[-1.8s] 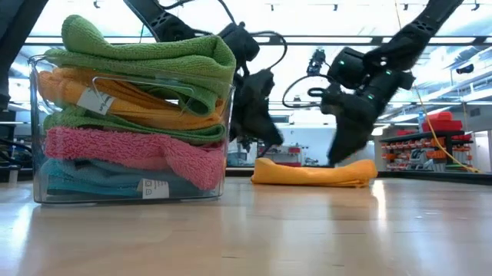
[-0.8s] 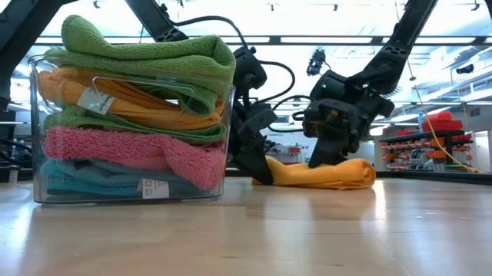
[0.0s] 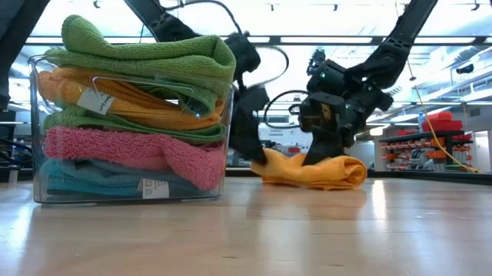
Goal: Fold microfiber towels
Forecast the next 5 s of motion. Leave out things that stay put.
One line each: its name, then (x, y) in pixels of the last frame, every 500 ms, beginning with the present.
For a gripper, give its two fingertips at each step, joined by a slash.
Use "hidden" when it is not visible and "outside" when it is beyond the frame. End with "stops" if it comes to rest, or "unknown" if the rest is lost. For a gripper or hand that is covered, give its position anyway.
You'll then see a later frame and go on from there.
folded orange microfiber towel: (310, 170) (304, 141) (257, 90) (216, 77) (171, 61) (159, 71) hidden (195, 68) (216, 64) (228, 48) (231, 34)
robot's left gripper: (265, 170)/(266, 169) (253, 106)/(253, 105) (226, 65)/(227, 64) (176, 7)/(176, 5) outside outside (144, 27)/(145, 11) (192, 49)/(188, 14) (205, 66)/(202, 34) (221, 31)/outside (237, 32)/outside
robot's right gripper: (304, 171)/(305, 172) (300, 129)/(301, 130) (259, 78)/(259, 79) (218, 51)/(217, 52) (184, 46)/(183, 47) (171, 61)/(171, 62) (178, 71)/(177, 71) (201, 52)/(200, 53) (222, 61)/(221, 61) (234, 25)/(233, 26) (236, 22)/(235, 23)

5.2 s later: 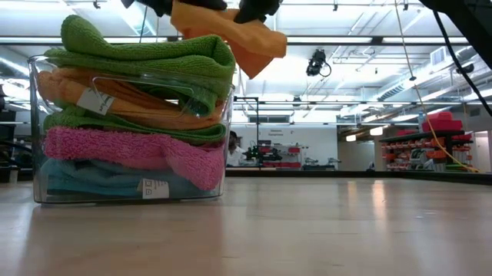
folded orange microfiber towel: (230, 35) (229, 40) (228, 44) (190, 113) hidden hidden hidden hidden hidden hidden hidden
robot's left gripper: (233, 36)/(228, 6) (226, 44)/(223, 23) (224, 31)/(223, 28) (188, 90)/(189, 88) (145, 106)/(148, 101) (130, 126)/(135, 121) (123, 107)/(132, 91) (160, 97)/(164, 86) (147, 132)/(147, 128) (152, 94)/(153, 85) (134, 33)/(134, 25)
robot's right gripper: (238, 23)/(237, 24) (237, 17)/(237, 18) (239, 15)/(236, 22) (249, 29)/(244, 41) (246, 26)/(241, 38) (243, 24)/(238, 36) (240, 22)/(236, 35) (233, 17)/(230, 30) (232, 14)/(229, 28) (235, 15)/(232, 29) outside

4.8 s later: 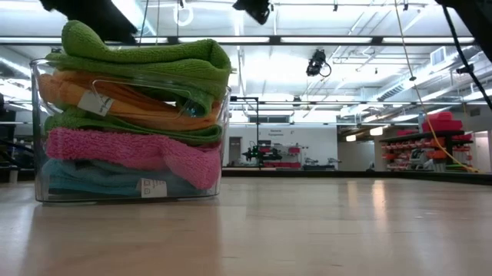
robot's left gripper: (141, 48)/(142, 39) (128, 32)/(128, 27) (129, 44)/(129, 44) (130, 55)/(130, 54) (128, 67)/(128, 66) (97, 127)/(98, 125) stops
robot's right gripper: outside/(236, 7) outside outside (371, 4)/(370, 8) (377, 45)/(376, 49) (375, 80)/(375, 84) (377, 88)/(377, 91) stops

